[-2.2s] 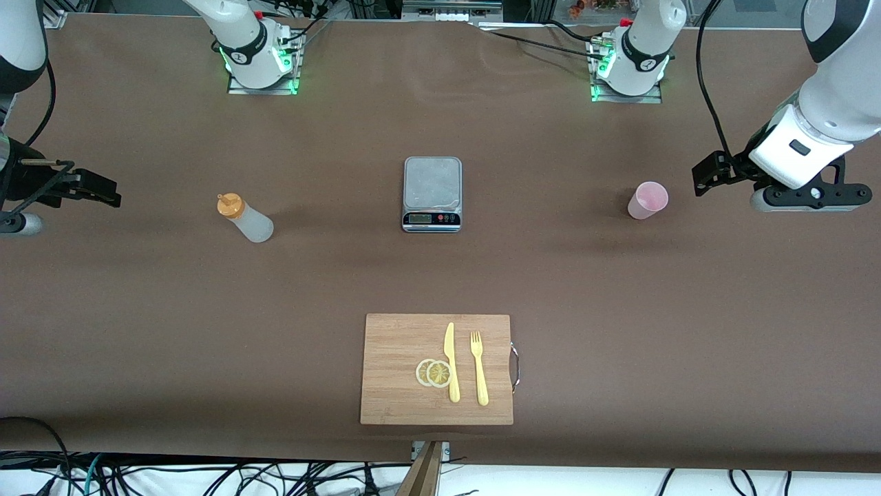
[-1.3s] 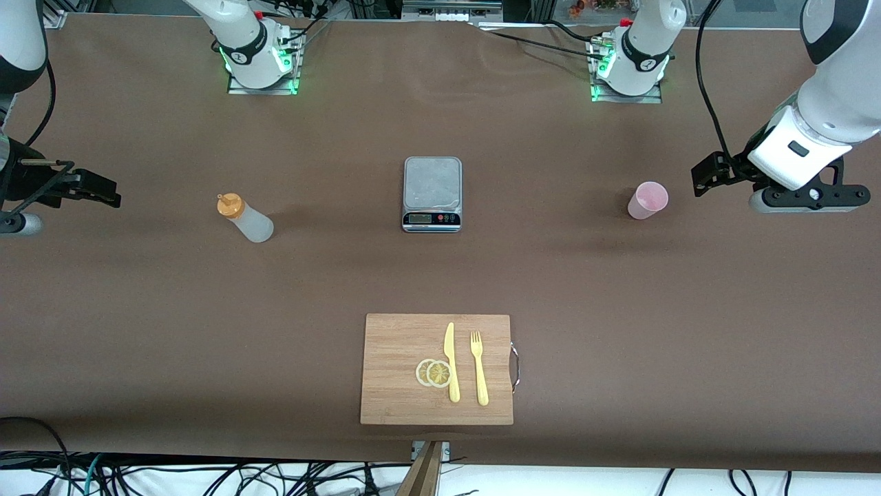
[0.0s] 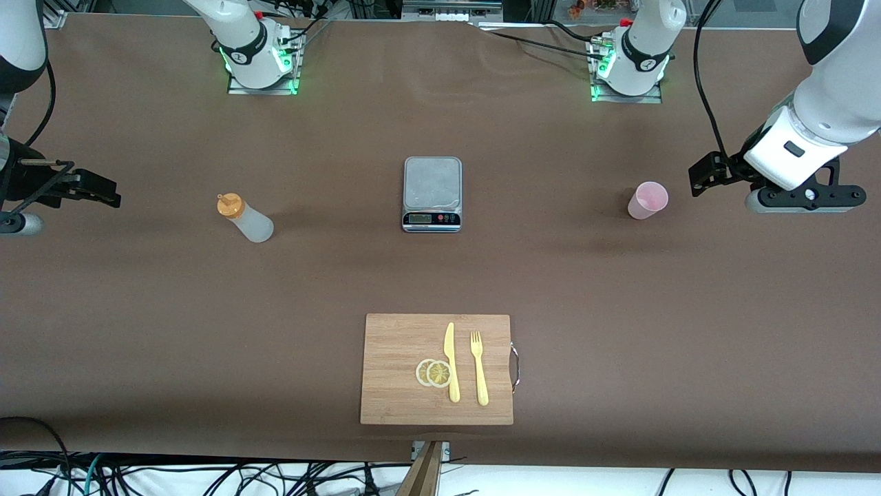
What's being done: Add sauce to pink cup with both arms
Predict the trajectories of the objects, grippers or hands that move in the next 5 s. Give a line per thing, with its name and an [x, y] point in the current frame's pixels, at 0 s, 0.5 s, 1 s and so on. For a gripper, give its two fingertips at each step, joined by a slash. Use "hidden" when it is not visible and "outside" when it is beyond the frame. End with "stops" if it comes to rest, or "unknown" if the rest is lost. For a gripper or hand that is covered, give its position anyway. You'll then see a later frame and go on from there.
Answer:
robot's left gripper: [696, 191]/[750, 190] [696, 191]/[750, 190] [696, 191]/[751, 191] [706, 191]/[759, 189] [693, 184]/[741, 180] [671, 182]/[715, 178] [671, 192]/[710, 190] [656, 193]/[693, 193] [650, 193]/[686, 193] [646, 198]/[679, 197] [657, 202]/[666, 202]

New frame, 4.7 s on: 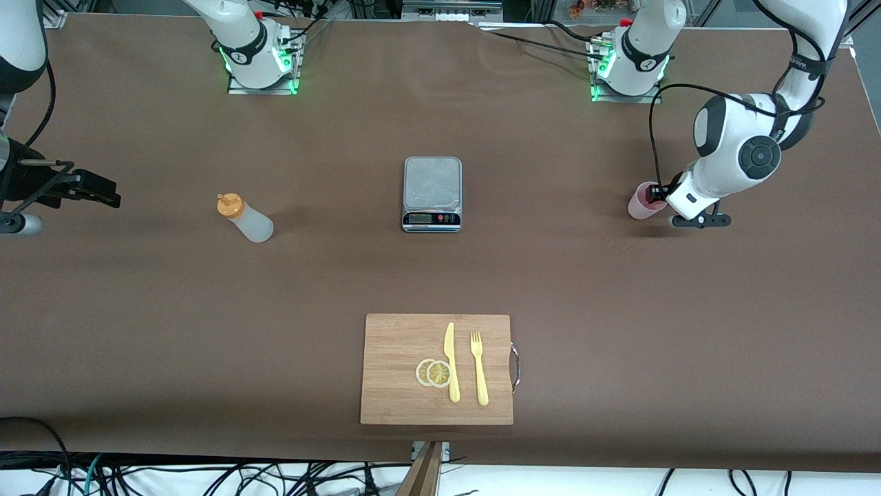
pink cup: [647, 201] [641, 208] [609, 214] [540, 198] [472, 180] [438, 179] [427, 180] stops
robot's left gripper: [650, 199]/[672, 199] [658, 207]/[660, 207] [624, 214]/[625, 214] [564, 200]/[565, 200] [482, 175]/[483, 175] [440, 174]/[442, 173] [440, 180]/[442, 179] [434, 178]/[453, 176] [469, 170]/[509, 164] [563, 177]/[608, 175] [670, 178]/[719, 181]

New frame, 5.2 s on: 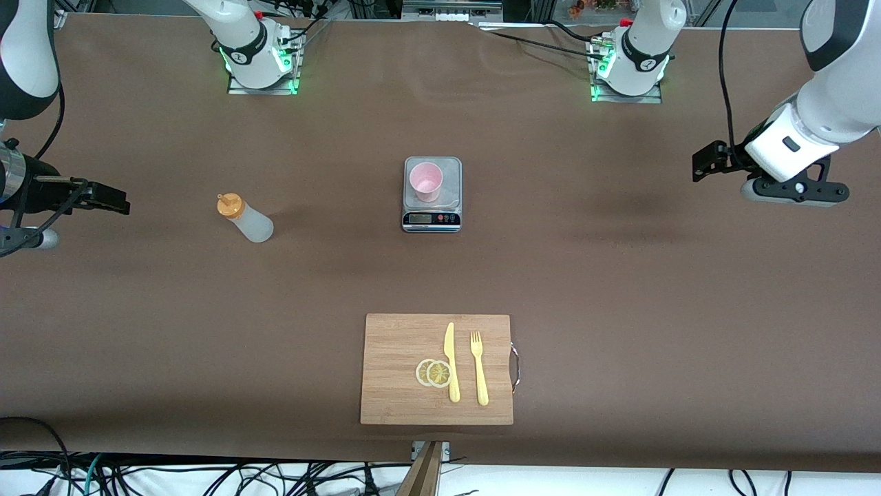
robot's left gripper: [697, 176]/[747, 180] [704, 168]/[756, 173] [712, 169]/[765, 173] [722, 171]/[776, 175] [726, 175]/[781, 179] [732, 177]/[787, 179] [729, 179]/[783, 181] [729, 191]/[783, 194] [728, 198]/[782, 201] stops
robot's right gripper: [72, 209]/[125, 209] [72, 206]/[124, 203] [61, 213]/[108, 196] [87, 231]/[116, 198] [137, 241]/[144, 205] [171, 243]/[171, 204] [200, 236]/[196, 198] [216, 235]/[213, 199] [226, 235]/[225, 199] [243, 230]/[240, 195] [258, 232]/[255, 197]

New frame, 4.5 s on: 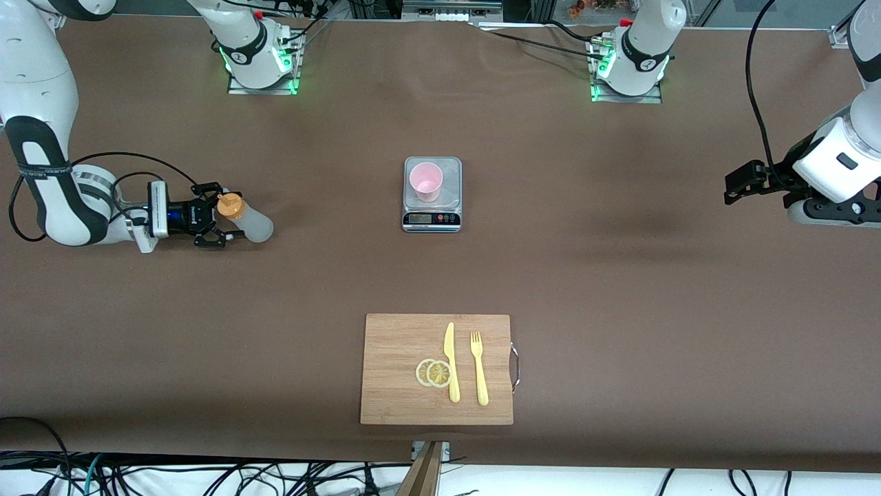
sauce bottle with orange cap: [246, 219] [248, 220] [251, 220] [252, 239] [260, 250] [282, 250] [312, 247] [341, 230] [354, 216] [364, 202] [369, 189]
robot's right gripper: [244, 230]/[241, 195] [259, 232]/[256, 197] [272, 222]/[270, 209] [271, 240]/[270, 230] [279, 256]/[278, 247] [303, 253]/[302, 244] [328, 250]/[327, 241] [351, 234]/[352, 225] [363, 224]/[363, 215] [369, 211]/[368, 202] [370, 197]/[369, 188]

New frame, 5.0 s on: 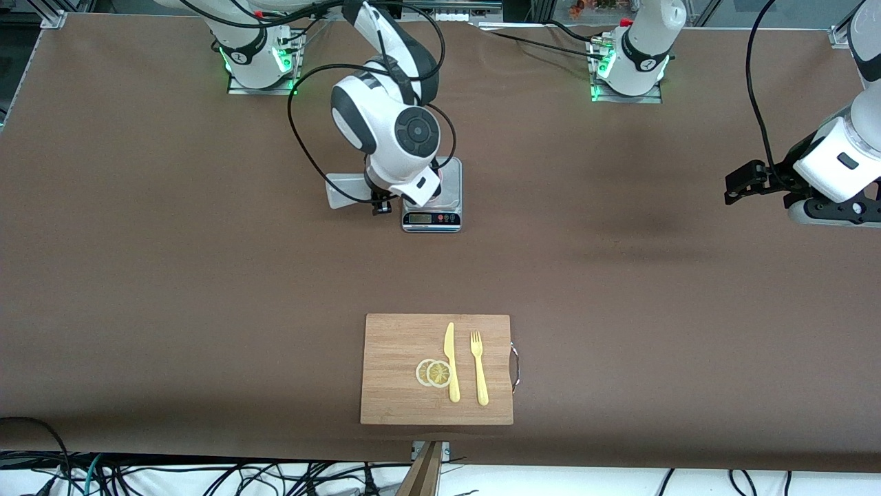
sauce bottle with orange cap: [369, 189] [372, 187] [375, 185] [375, 182] [375, 180] [377, 178] [373, 182] [366, 193] [374, 193] [359, 208] [326, 227]
robot's right gripper: [371, 196]/[369, 188] [373, 192]/[372, 184] [374, 194]/[373, 186] [373, 195]/[372, 186] [372, 189]/[371, 181] [373, 187]/[372, 179] [370, 189]/[369, 181] [365, 198]/[363, 190] [378, 199]/[376, 191] [369, 212]/[367, 203] [336, 235]/[334, 226]

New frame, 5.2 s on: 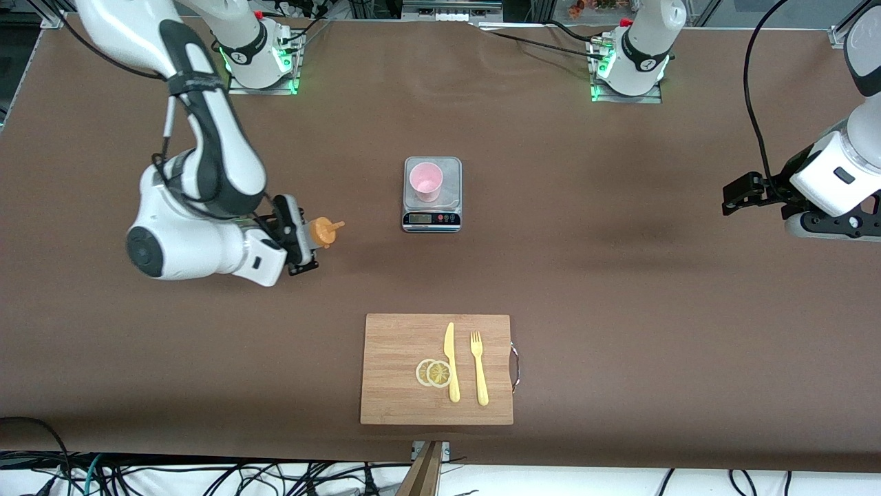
sauce bottle with orange cap: [303, 237] [267, 242] [238, 245] [229, 243] [239, 242] [245, 242] stops
robot's right gripper: [318, 243]/[316, 234] [288, 247]/[285, 239] [262, 246]/[260, 238] [252, 239]/[250, 231] [260, 238]/[259, 230] [265, 237]/[264, 230] [266, 240]/[263, 226] [255, 254]/[249, 220] [201, 267]/[203, 231] [164, 284]/[166, 243] [175, 305]/[175, 262]

